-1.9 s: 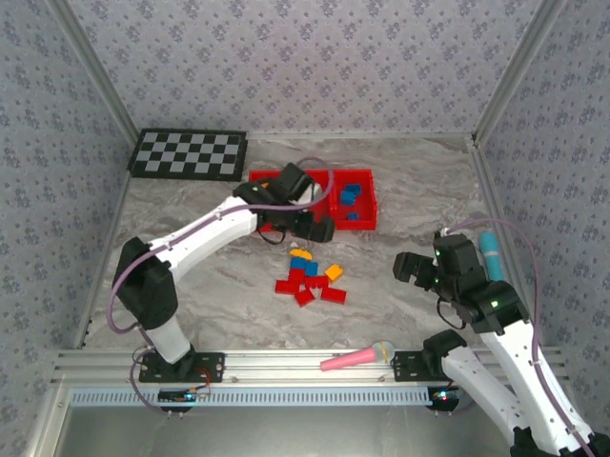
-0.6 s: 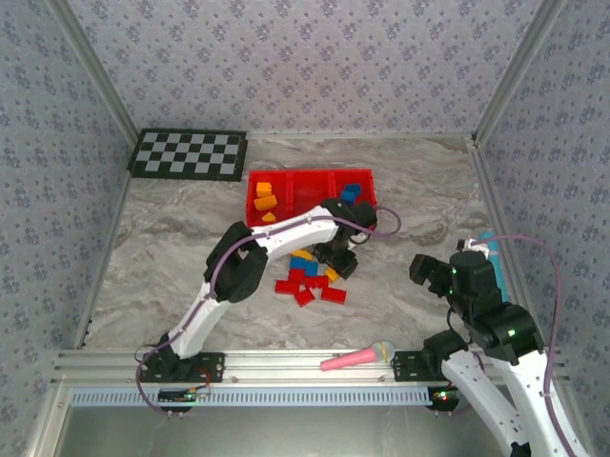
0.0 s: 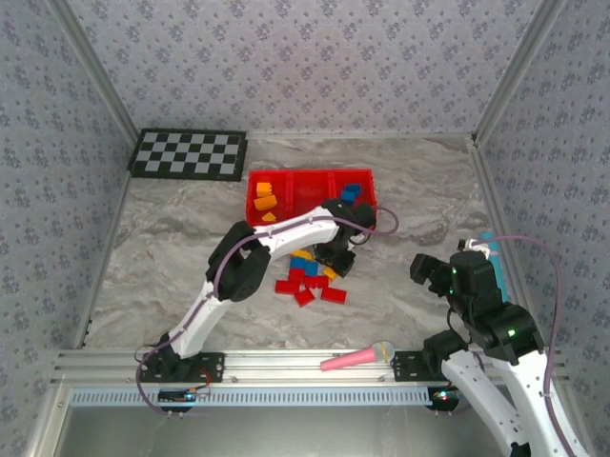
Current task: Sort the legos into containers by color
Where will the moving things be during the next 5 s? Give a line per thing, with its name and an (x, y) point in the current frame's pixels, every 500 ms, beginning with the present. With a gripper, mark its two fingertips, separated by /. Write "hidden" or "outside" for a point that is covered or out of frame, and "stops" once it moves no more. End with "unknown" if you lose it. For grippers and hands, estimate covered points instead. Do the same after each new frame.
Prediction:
yellow square brick: (332, 271) (311, 248) (270, 193) (268, 190) (274, 199) stops
robot's left gripper: (327, 266)/(337, 272) (309, 240)/(317, 242) (265, 187)/(273, 186) (264, 177)/(272, 175) (251, 195)/(281, 188) (252, 236)/(284, 236) (280, 238)/(312, 247) (281, 245)/(312, 254) (285, 248)/(311, 254) (285, 250)/(305, 254) (286, 250)/(304, 254)
robot's right gripper: (421, 260)/(458, 274) (422, 259)/(459, 274) (424, 260)/(461, 274) (427, 260)/(464, 275) (427, 260)/(464, 274) (411, 261)/(445, 276) (414, 260)/(446, 276) (415, 262)/(447, 279) stops

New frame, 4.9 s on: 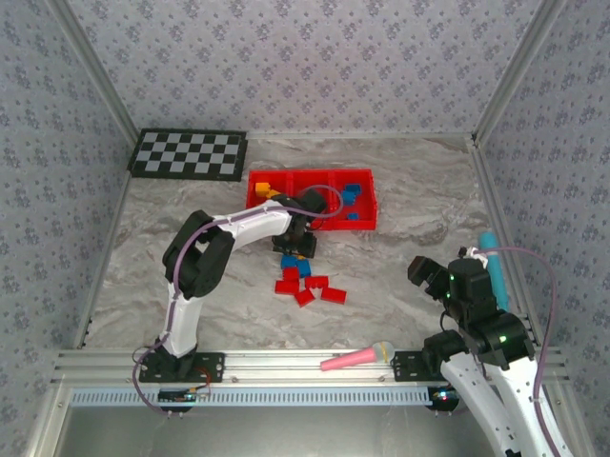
yellow curved brick: (297, 252) (296, 247) (322, 349) (283, 363) (280, 364) (280, 364) (280, 364) (280, 364) (283, 365) (283, 364) (283, 349)
robot's left gripper: (286, 250)/(305, 254) (283, 238)/(302, 240) (250, 194)/(267, 193) (252, 229)/(285, 234) (234, 293)/(268, 294) (221, 319)/(255, 304) (160, 286)/(193, 273) (138, 280)/(170, 275) (138, 275)/(173, 274) stops
robot's right gripper: (418, 262)/(450, 280) (419, 263)/(450, 281) (419, 263)/(451, 281) (417, 263)/(449, 281) (399, 259)/(431, 275) (334, 307)/(363, 298) (295, 355)/(317, 331) (271, 369)/(290, 347) (271, 367)/(286, 350) (276, 367)/(289, 352) (279, 362)/(285, 354)

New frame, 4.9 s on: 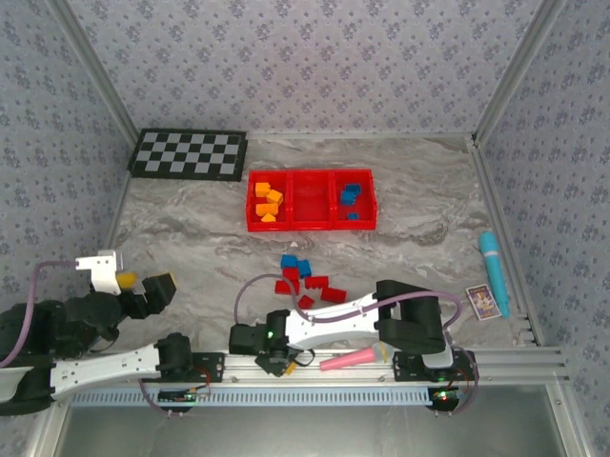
yellow curved brick: (285, 364) (277, 290) (269, 216) (266, 193) (268, 198) (269, 200) (269, 200) (269, 200) (269, 200) (269, 200) hidden
robot's left gripper: (135, 274)/(170, 273) (140, 273)/(177, 273) (145, 271)/(185, 272) (155, 268)/(196, 272) (176, 265)/(217, 274) (230, 274)/(267, 283) (306, 269)/(332, 288) (334, 276)/(340, 308) (338, 283)/(330, 312) (338, 285)/(333, 305) (344, 289)/(342, 295)
robot's right gripper: (278, 363)/(284, 355) (282, 317)/(290, 310) (279, 190)/(288, 188) (260, 189)/(268, 187) (255, 190)/(278, 185) (323, 197)/(359, 192) (396, 244)/(431, 249) (426, 258)/(465, 268) (431, 259)/(469, 270) (434, 262)/(473, 271) (437, 263)/(477, 271)

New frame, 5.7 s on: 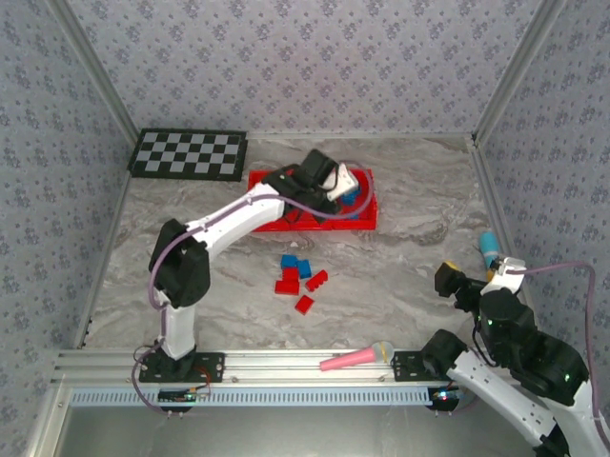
red studded long brick: (316, 280) (316, 280) (316, 280) (316, 280) (316, 280) (316, 280) (316, 280) (317, 281) (317, 282) (316, 272) (314, 262)
robot's left gripper: (330, 201)/(334, 207) (313, 178)/(320, 181) (298, 181)/(325, 194) (277, 176)/(310, 186) (310, 233)/(335, 256) (315, 260)/(332, 279) (316, 268)/(329, 283) (317, 272)/(328, 286) (319, 276)/(324, 283) (315, 265)/(319, 269) (312, 255)/(317, 259)
robot's right gripper: (446, 262)/(485, 271) (451, 260)/(491, 267) (437, 265)/(478, 263) (437, 266)/(477, 264) (435, 267)/(475, 264) (411, 280)/(444, 263) (404, 287)/(434, 265) (398, 289)/(429, 266) (369, 302)/(403, 280) (331, 288)/(361, 269) (354, 285)/(383, 265)

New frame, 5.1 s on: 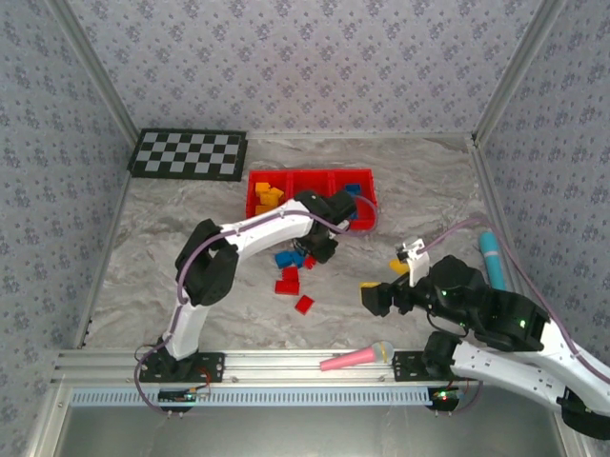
red studded long brick: (314, 259) (313, 235) (313, 207) (313, 192) hidden (319, 204) (319, 204) (319, 204) (319, 204) (319, 204) hidden
robot's left gripper: (313, 252)/(318, 256) (305, 193)/(311, 195) (313, 186)/(319, 187) (306, 189)/(329, 189) (287, 200)/(321, 206) (290, 275)/(318, 292) (293, 300)/(311, 310) (301, 302)/(313, 308) (306, 294)/(315, 297) (304, 221)/(314, 222) (311, 196)/(320, 197)
robot's right gripper: (359, 284)/(388, 265) (364, 276)/(397, 261) (366, 278)/(399, 265) (367, 280)/(401, 268) (365, 277)/(400, 268) (383, 263)/(419, 261) (383, 261)/(419, 262) (385, 261)/(421, 262) (393, 266)/(428, 269) (393, 265)/(428, 267) (388, 270)/(423, 272)

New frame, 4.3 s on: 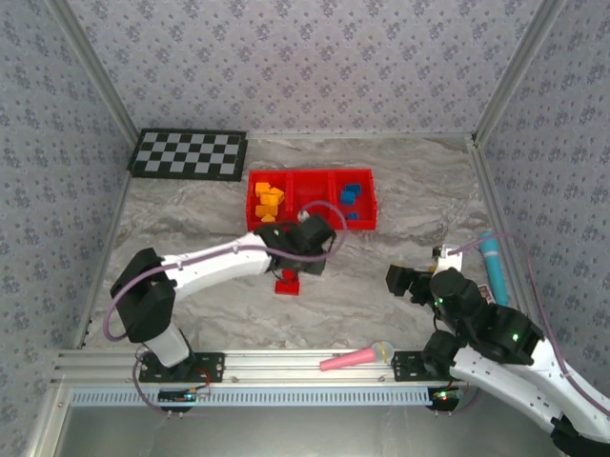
robot's left gripper: (307, 258)/(317, 261) (311, 209)/(320, 210) (308, 188)/(317, 188) (299, 187)/(321, 188) (283, 195)/(316, 199) (258, 262)/(289, 276) (264, 289)/(298, 295) (272, 286)/(296, 287) (269, 287)/(295, 287) (271, 287)/(291, 286) (268, 273)/(289, 271)
robot's right gripper: (393, 266)/(428, 269) (391, 266)/(426, 269) (387, 271)/(421, 273) (386, 271)/(420, 273) (382, 269)/(416, 273) (375, 267)/(408, 271) stops

